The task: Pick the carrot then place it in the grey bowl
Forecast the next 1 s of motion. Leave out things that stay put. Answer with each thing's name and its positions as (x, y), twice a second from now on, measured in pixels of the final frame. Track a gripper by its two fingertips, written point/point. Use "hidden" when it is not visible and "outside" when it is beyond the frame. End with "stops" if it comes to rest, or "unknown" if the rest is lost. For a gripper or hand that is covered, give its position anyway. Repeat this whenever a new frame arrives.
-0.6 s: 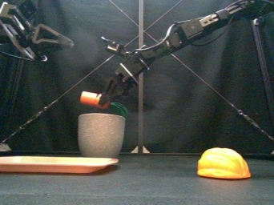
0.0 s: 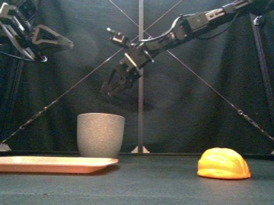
right gripper: (101, 92)/(109, 96) (140, 39)/(141, 52) (197, 8)/(187, 27)

